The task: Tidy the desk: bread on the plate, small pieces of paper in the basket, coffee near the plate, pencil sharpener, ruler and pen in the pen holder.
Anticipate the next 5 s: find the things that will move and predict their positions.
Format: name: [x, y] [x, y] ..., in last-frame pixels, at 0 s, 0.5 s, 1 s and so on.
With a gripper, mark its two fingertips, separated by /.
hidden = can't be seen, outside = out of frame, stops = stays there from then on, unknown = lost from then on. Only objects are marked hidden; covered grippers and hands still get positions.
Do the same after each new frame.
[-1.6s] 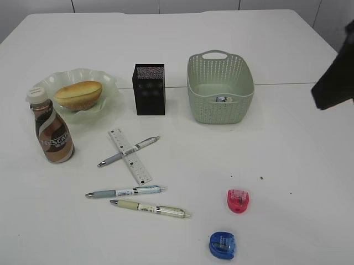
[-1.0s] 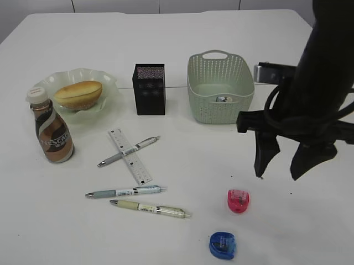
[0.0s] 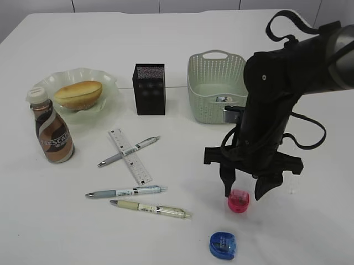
pink pencil sharpener: [238, 201] [238, 201] [238, 201] [238, 201] [235, 196] [230, 188] [224, 178] [187, 128] [155, 60] [144, 31] [143, 36]
robot's right gripper: [227, 195]/[253, 197] [224, 186]/[248, 188] [225, 196]/[250, 197] [225, 200]/[250, 202] [225, 204]/[249, 206] [228, 205]/[245, 206] [213, 183]/[228, 179] [175, 140]/[187, 134] [143, 56]/[156, 50] [134, 34]/[147, 29] [138, 40]/[151, 36]

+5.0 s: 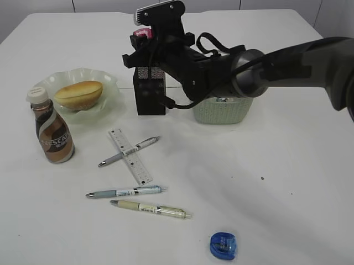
pink pencil sharpener: [143, 35] [146, 41] [149, 46] [150, 48] [150, 47] [150, 46] hidden hidden hidden hidden hidden
robot's right gripper: [136, 40]/[149, 36] [143, 50]/[155, 47] [142, 53]/[153, 49] [142, 52]/[153, 48] [140, 51]/[154, 47] [139, 51]/[155, 46] [140, 52]/[156, 47] [139, 45]/[156, 40] [180, 111]/[196, 102] [198, 130]/[218, 123] [239, 234]/[260, 220]

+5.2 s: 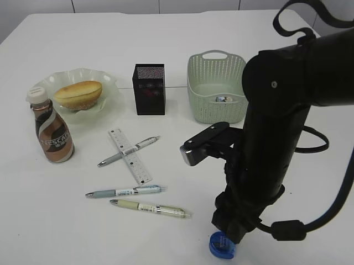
blue pencil sharpener: [222, 245] [222, 245] [222, 245] [222, 245] [222, 245] [222, 245] [222, 245] [222, 245] [222, 245] [221, 238] [219, 231]
robot's right gripper: [233, 240]/[248, 221] [221, 246]/[229, 223] [229, 239]/[235, 209] [223, 244]/[231, 214] [214, 231]/[218, 200] [220, 248]/[222, 216] [222, 256]/[223, 224] [221, 257]/[222, 225] [221, 260]/[223, 229] [219, 253]/[221, 235] [204, 236]/[214, 223]

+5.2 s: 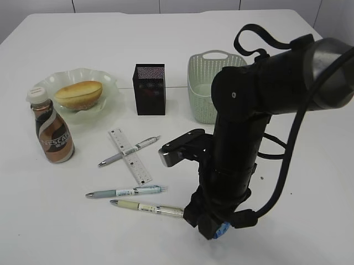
blue pencil sharpener: [218, 227] hidden [196, 83] [194, 50] [164, 46] [159, 51] [156, 55] [152, 57] hidden hidden hidden
robot's right gripper: [206, 236]/[218, 224] [175, 158]/[188, 149] [198, 88]/[213, 81] [183, 55]/[197, 51] [155, 52]/[167, 48] [150, 55]/[162, 51] [148, 60]/[159, 56] [143, 62]/[156, 57] [143, 67]/[158, 62] [157, 68]/[171, 64] [181, 79]/[197, 77]

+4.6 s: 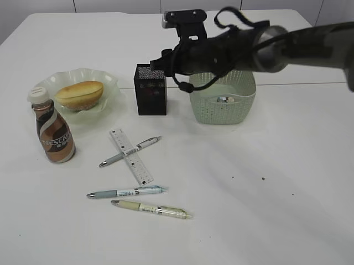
robot's right gripper: [163, 65]/[178, 62] [181, 90]/[197, 87] [133, 117]/[153, 110] [106, 127]/[125, 120] [104, 133]/[122, 124] [102, 136]/[119, 128] [105, 145]/[121, 136] [110, 143]/[126, 134] [112, 145]/[128, 136] [113, 147]/[128, 138] [114, 150]/[130, 141]

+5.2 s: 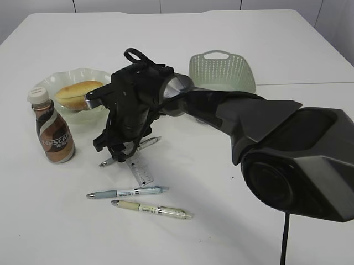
clear plastic ruler: [130, 157] [134, 153] [139, 147] [144, 130] [149, 99] [174, 97] [219, 78] [208, 46] [176, 29] [160, 33] [154, 35]
robot's right gripper: [115, 150]/[130, 141] [118, 148]/[128, 142] [118, 136]/[128, 130] [122, 123]/[133, 116] [124, 86]/[137, 80] [149, 78]/[163, 70] [197, 63]/[211, 54] [194, 28]/[209, 22] [160, 0]/outside [147, 11]/[159, 7] [142, 19]/[154, 16]

